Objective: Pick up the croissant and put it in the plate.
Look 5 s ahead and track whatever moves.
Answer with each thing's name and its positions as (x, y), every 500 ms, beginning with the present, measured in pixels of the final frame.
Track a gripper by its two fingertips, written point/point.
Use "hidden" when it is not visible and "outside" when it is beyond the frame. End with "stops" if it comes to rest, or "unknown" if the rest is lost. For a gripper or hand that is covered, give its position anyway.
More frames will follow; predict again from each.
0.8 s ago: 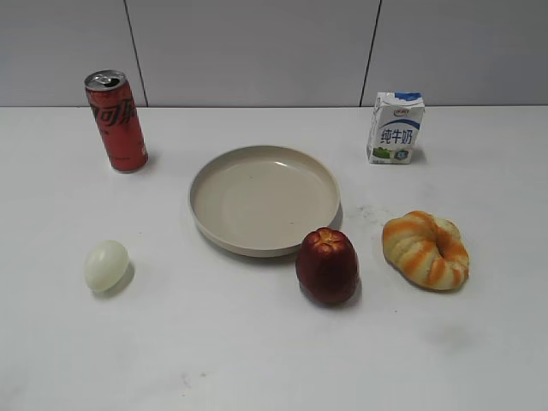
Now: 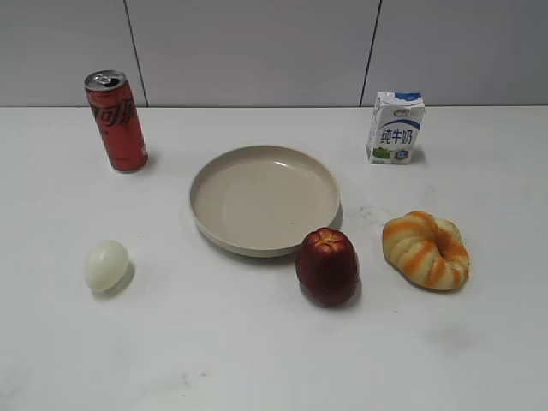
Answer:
orange-striped croissant: (426, 250) (426, 250) (426, 250) (424, 251) (423, 253) (369, 163) (317, 132) (279, 183) (270, 206) stops
robot's right gripper: outside outside outside (395, 225)/(447, 213) (409, 262)/(422, 259) (399, 175)/(409, 173) (287, 137)/(296, 134) (262, 199)/(282, 191) (252, 164)/(292, 148) (369, 76)/(421, 65) (540, 213)/outside

